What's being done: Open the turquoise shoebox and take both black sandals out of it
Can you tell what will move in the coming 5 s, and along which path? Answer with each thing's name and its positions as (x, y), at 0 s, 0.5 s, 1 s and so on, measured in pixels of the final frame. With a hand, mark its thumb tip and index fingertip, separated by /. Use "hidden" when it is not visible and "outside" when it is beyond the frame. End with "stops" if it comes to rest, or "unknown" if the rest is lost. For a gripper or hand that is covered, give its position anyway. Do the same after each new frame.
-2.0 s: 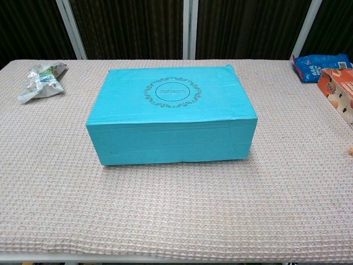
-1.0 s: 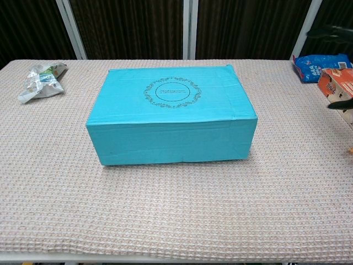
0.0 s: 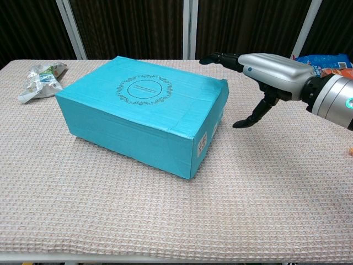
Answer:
turquoise shoebox: (145, 113) (143, 113) (139, 107) (141, 89) (147, 92) (147, 98) (143, 108) (143, 108) (146, 108) (153, 108) (153, 108)
black sandal: hidden hidden hidden (146, 114) (149, 115) (149, 115) (149, 114) (149, 114) (149, 112) (178, 86) (253, 43)
black sandal: hidden hidden hidden (152, 100) (151, 102) (151, 102) (151, 101) (151, 101) (153, 102) (159, 104) (160, 104)
right robot hand: (233, 126)/(200, 62) (225, 119)/(196, 68) (216, 100)/(194, 78) (225, 71)/(220, 59) (224, 30)/(233, 35) (223, 27)/(236, 9) (205, 59)/(204, 12) (171, 117)/(132, 62) (163, 116)/(122, 74) (191, 82)/(165, 60) (269, 36)/(253, 15)

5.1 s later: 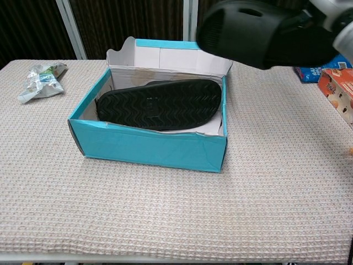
turquoise shoebox: (153, 108) (153, 108) (153, 108) (153, 108) (153, 108) (153, 108) (153, 108) (161, 110) (169, 110) (176, 110) (176, 110)
black sandal: (268, 35) (282, 77) (308, 103) (308, 106) stops
black sandal: (160, 104) (160, 104) (160, 104) (160, 104) (160, 104) (160, 104) (159, 104) (167, 108) (171, 105) (166, 74) (120, 50)
left robot hand: outside outside outside outside outside (125, 91)/(144, 57) (125, 117)/(141, 85) (137, 124)/(153, 93) (142, 122)/(152, 96) (141, 93)/(141, 69) (95, 72)/(92, 45)
right robot hand: (284, 26)/(270, 6) (300, 74)/(284, 44) (327, 84)/(310, 33) outside outside outside outside outside outside outside outside

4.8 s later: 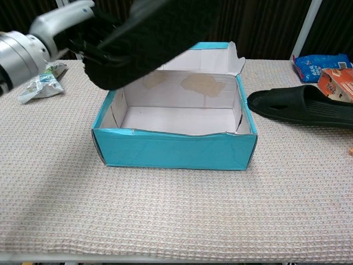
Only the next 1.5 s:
black sandal: (154, 36) (68, 70) (49, 105) (72, 124)
left robot hand: (129, 60)/(126, 32) (44, 90)/(42, 64) (21, 109)/(20, 81) (2, 99)/(0, 63)

